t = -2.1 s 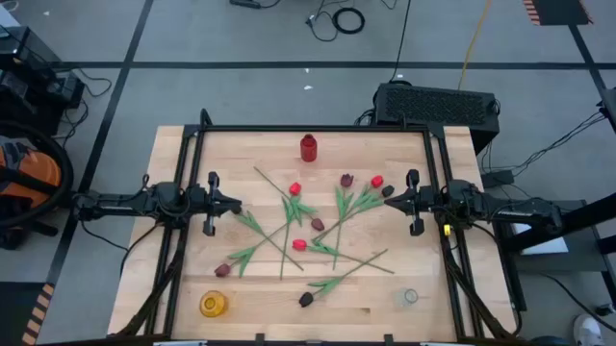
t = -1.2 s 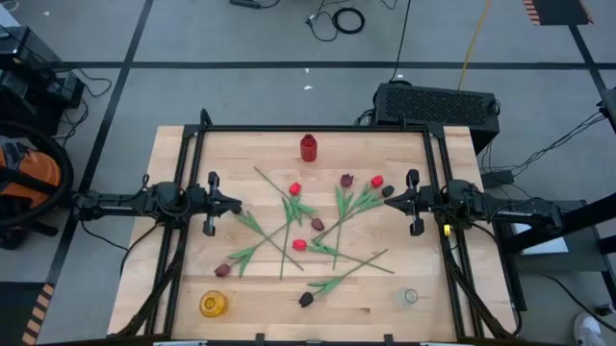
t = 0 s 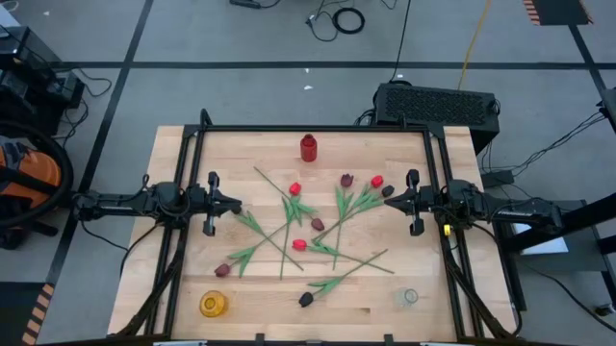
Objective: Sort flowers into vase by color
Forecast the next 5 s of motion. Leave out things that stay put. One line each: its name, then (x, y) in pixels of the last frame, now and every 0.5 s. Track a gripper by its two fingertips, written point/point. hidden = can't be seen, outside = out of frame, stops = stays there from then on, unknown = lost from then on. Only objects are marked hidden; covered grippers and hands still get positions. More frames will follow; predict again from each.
robot's left gripper: (242, 204)/(242, 205) (242, 204)/(242, 205) (242, 204)/(242, 205) (242, 204)/(242, 205) (242, 204)/(242, 205) (242, 204)/(242, 205) (235, 187)/(235, 188) (204, 150)/(204, 152) (255, 184)/(255, 185) (263, 186)/(263, 187) (268, 186)/(268, 187)
robot's right gripper: (384, 202)/(384, 202) (384, 202)/(384, 202) (384, 202)/(384, 202) (384, 202)/(384, 202) (384, 202)/(384, 202) (384, 202)/(384, 202) (384, 202)/(384, 202) (384, 198)/(384, 198) (383, 200)/(383, 200) (401, 178)/(401, 178) (370, 191)/(370, 191)

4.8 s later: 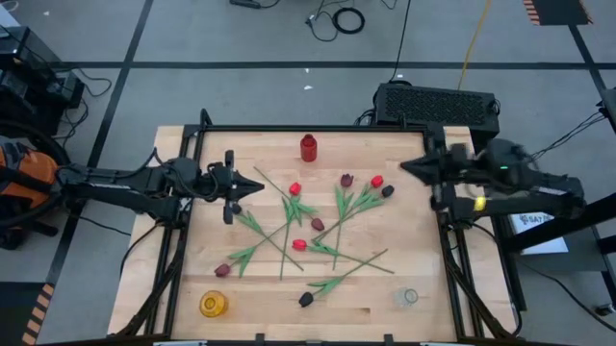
robot's left gripper: (265, 186)/(265, 187) (274, 191)/(274, 192) (283, 185)/(284, 191) (281, 188)/(281, 194) (279, 188)/(279, 197) (283, 185)/(281, 197) (282, 190)/(281, 196) (280, 193)/(280, 193) (277, 189)/(277, 190) (276, 193)/(276, 194) (278, 213)/(278, 214)
robot's right gripper: (394, 169)/(394, 169) (357, 204)/(357, 204) (350, 208)/(350, 208) (349, 210)/(349, 210) (349, 210)/(349, 210) (349, 210)/(349, 210) (349, 210)/(349, 210) (345, 207)/(345, 207) (345, 204)/(345, 204) (342, 206)/(342, 206) (318, 214)/(318, 214)

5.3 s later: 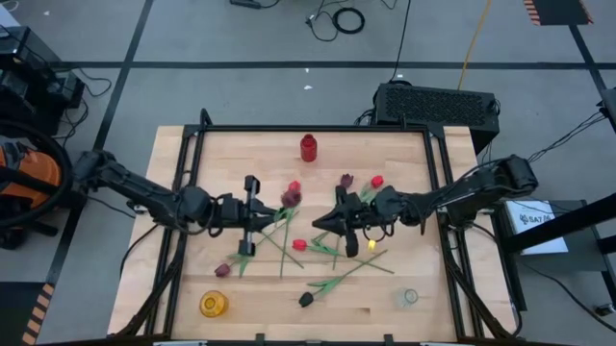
purple tulip: (283, 212) (295, 214) (299, 216) (301, 222) (310, 229) (321, 232) (325, 227) (353, 224) (409, 234) (432, 254) (430, 258)
robot's left gripper: (288, 214)/(287, 215) (301, 217)/(301, 218) (306, 221)/(306, 221) (303, 229)/(303, 230) (312, 230)/(312, 231) (320, 231)/(320, 232) (320, 230)/(320, 231) (314, 229)/(313, 243) (299, 228)/(297, 242) (303, 232)/(301, 246) (303, 229)/(302, 243)
robot's right gripper: (312, 223)/(312, 223) (307, 228)/(305, 216) (307, 236)/(304, 219) (310, 232)/(308, 216) (310, 233)/(309, 216) (310, 233)/(309, 221) (311, 228)/(311, 227) (341, 231)/(341, 231) (399, 246)/(399, 246) (422, 273)/(422, 273) (422, 274)/(422, 273)

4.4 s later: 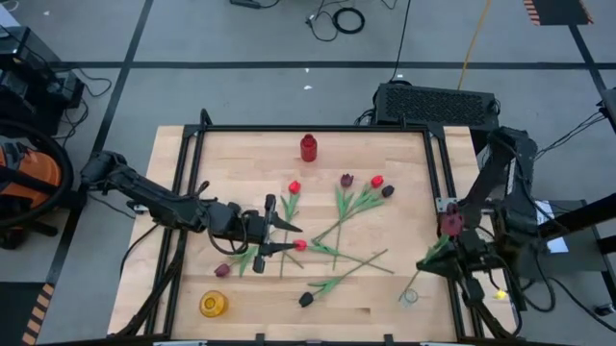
purple tulip: (432, 253) (430, 257) (429, 261) (426, 265) (420, 270) (413, 275) (408, 279) stops
robot's left gripper: (303, 231)/(301, 246) (303, 230)/(302, 244) (304, 227)/(302, 241) (304, 227)/(302, 241) (304, 227)/(302, 241) (304, 227)/(302, 241) (304, 225)/(303, 239) (299, 198)/(304, 210) (328, 203)/(333, 213) (340, 207)/(345, 217) (339, 215)/(344, 223)
robot's right gripper: (418, 267)/(418, 266) (422, 272)/(422, 272) (420, 269)/(420, 269) (418, 273)/(418, 273) (416, 279)/(415, 277) (418, 284)/(416, 270) (423, 269)/(420, 255) (416, 214)/(419, 206) (410, 205)/(414, 197) stops

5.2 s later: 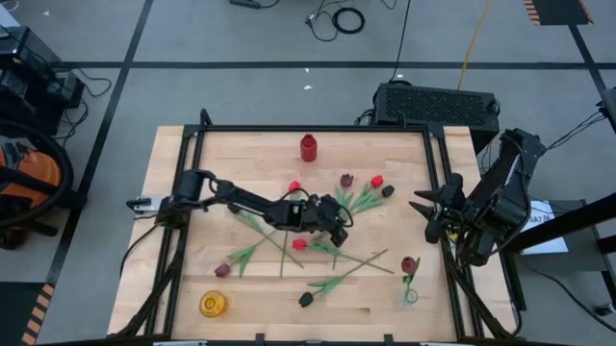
purple tulip: (341, 214) (341, 215) (342, 215) (342, 215) (342, 216) (344, 216) (350, 211) (358, 197) (364, 180) (373, 189) (380, 196)
robot's left gripper: (340, 215)/(346, 223) (341, 221)/(347, 229) (336, 214)/(342, 221) (340, 219)/(346, 227) (338, 226)/(344, 233) (340, 225)/(341, 225) (343, 220)/(343, 220) (344, 201)/(344, 201) (349, 193)/(349, 193) (357, 198)/(357, 198) (361, 200)/(361, 200)

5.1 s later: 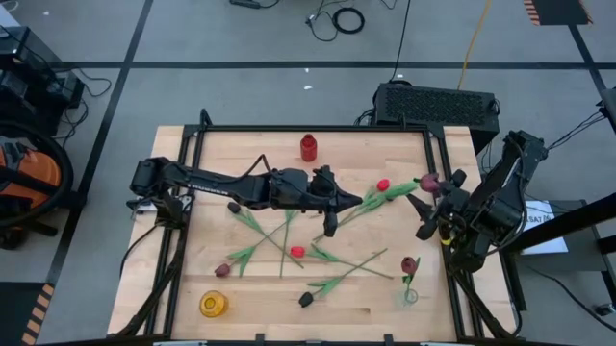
purple tulip: (381, 197) (377, 204) (372, 222) (372, 222) (372, 222) (372, 219) (372, 209) (367, 188) (378, 167) (397, 173) (401, 174)
robot's left gripper: (361, 201)/(361, 201) (365, 205)/(365, 205) (357, 210)/(357, 210) (350, 224)/(352, 233) (349, 226)/(351, 235) (349, 228)/(349, 229) (347, 210)/(347, 210) (339, 196)/(339, 196) (339, 175)/(339, 175) (363, 191)/(363, 191) (366, 189)/(366, 189)
robot's right gripper: (406, 191)/(413, 179) (407, 189)/(412, 181) (408, 187)/(410, 185) (407, 189)/(410, 184) (407, 189)/(410, 184) (407, 189)/(410, 184) (407, 189)/(410, 184) (406, 191)/(409, 186) (404, 193)/(407, 189) (404, 194)/(407, 189) (402, 199)/(404, 193)

